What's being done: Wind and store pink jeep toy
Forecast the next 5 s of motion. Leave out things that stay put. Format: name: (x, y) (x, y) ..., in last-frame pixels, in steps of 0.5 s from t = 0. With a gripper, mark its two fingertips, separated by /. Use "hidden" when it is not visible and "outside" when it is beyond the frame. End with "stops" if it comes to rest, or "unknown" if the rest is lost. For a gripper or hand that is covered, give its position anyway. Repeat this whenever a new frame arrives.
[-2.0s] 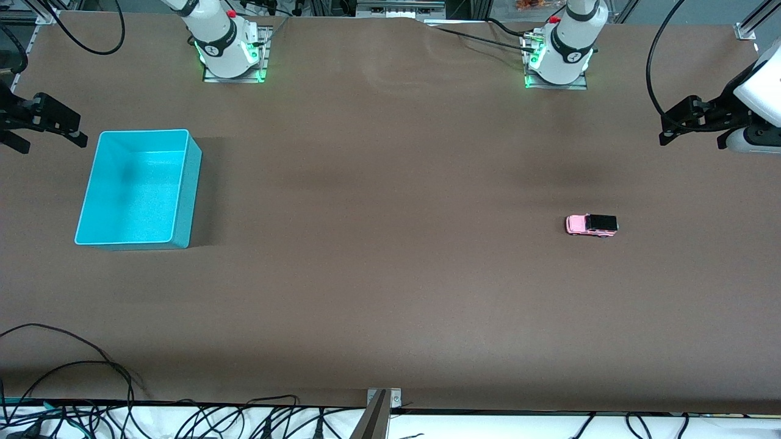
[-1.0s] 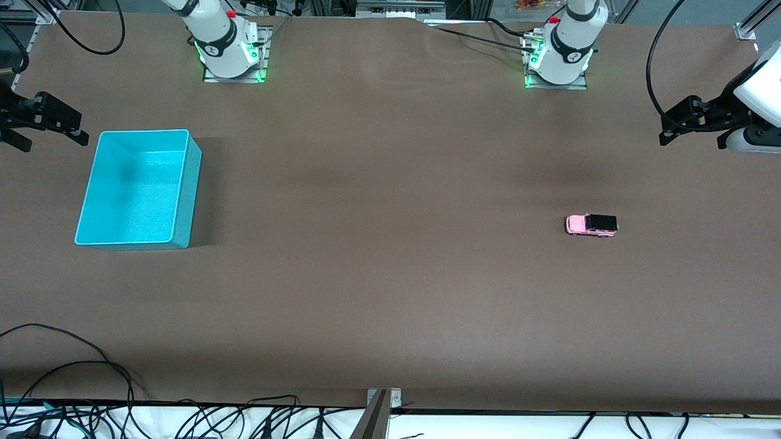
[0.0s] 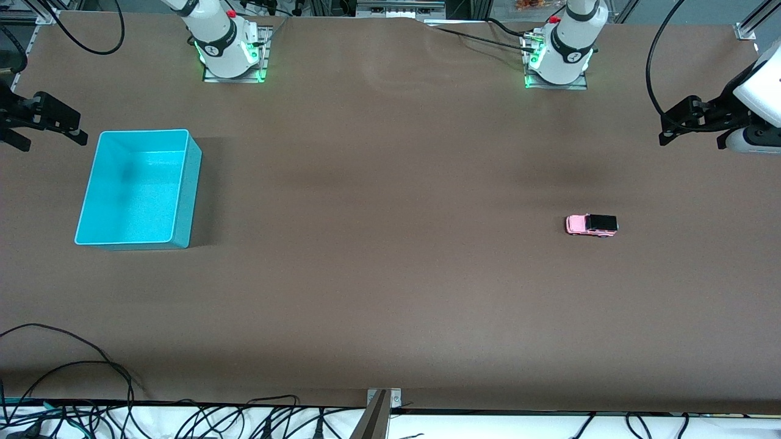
robot's left gripper: (663, 140)/(718, 144) (663, 140)/(718, 144) (662, 141)/(716, 145) (661, 143)/(715, 147) (656, 145)/(709, 150) (644, 155)/(694, 168) (670, 155)/(713, 182) (672, 172)/(701, 210) (656, 191)/(671, 230) (640, 200)/(648, 237) (613, 201)/(618, 234)

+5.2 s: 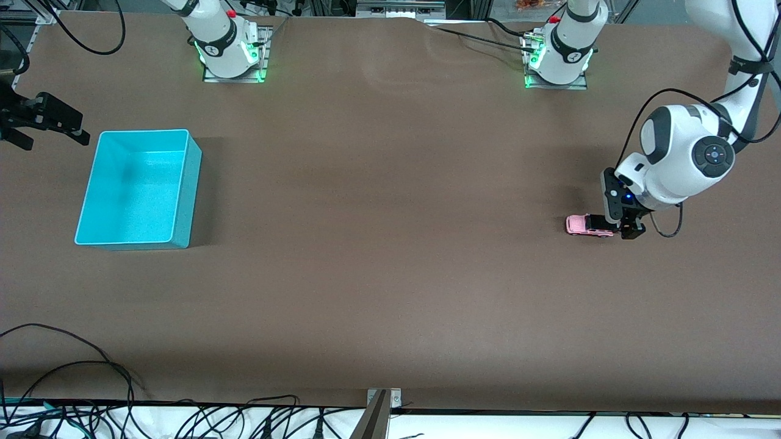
pink toy jeep: (592, 226) (592, 226) (592, 226) (592, 226) (598, 226) (626, 227) (660, 229) (684, 229) (693, 229) (696, 229) (687, 229)
robot's left gripper: (607, 202)/(611, 234) (599, 210)/(603, 241) (595, 218)/(597, 237) (595, 220)/(596, 236) (605, 221)/(607, 237) (641, 224)/(643, 241) (675, 225)/(678, 242) (696, 226)/(698, 242) (701, 226)/(704, 242) (704, 225)/(707, 242) (717, 215)/(720, 246)

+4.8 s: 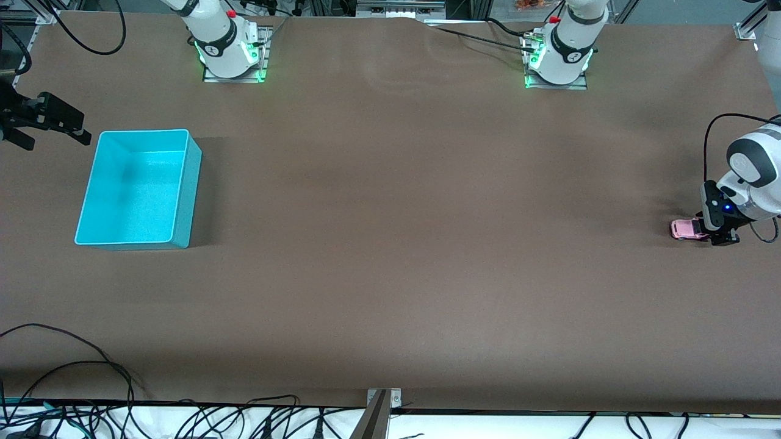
pink toy jeep: (697, 229) (672, 228) (598, 223) (479, 215) (342, 205) (235, 195) (212, 193) stops
robot's left gripper: (704, 216)/(708, 245) (732, 214)/(736, 248) (741, 214)/(753, 250) (701, 221)/(720, 257) (673, 205)/(698, 240) (657, 180)/(692, 211) (634, 170)/(679, 193) (639, 157)/(692, 170) (647, 142)/(700, 152) stops
robot's right gripper: (33, 145)/(85, 140) (32, 145)/(83, 140) (33, 144)/(85, 140) (35, 144)/(87, 139) (36, 144)/(87, 139) (36, 144)/(88, 139) (36, 144)/(88, 139) (35, 144)/(87, 139) (33, 144)/(84, 139) (34, 142)/(85, 137) (41, 130)/(90, 125)

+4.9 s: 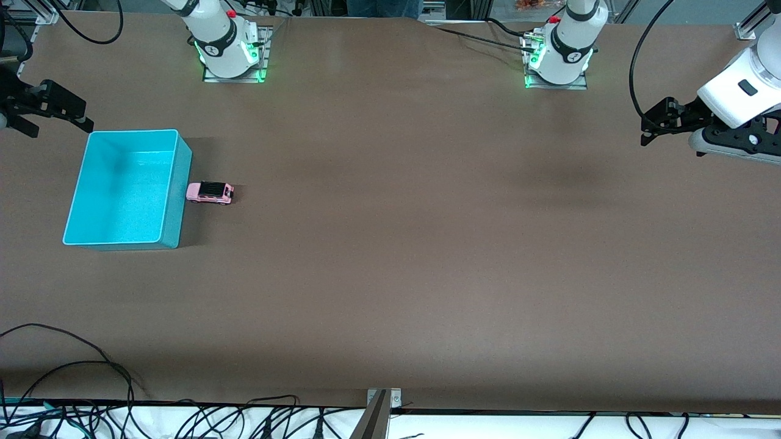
robot's right gripper: (40, 131)/(89, 126) (56, 146)/(102, 142) (95, 153)/(138, 148) (121, 159)/(162, 154) (157, 165)/(194, 159) (168, 169)/(204, 164) (176, 171)/(211, 166) (187, 176)/(220, 172) (193, 174)/(223, 178) (199, 169)/(222, 186) (199, 170)/(212, 196)

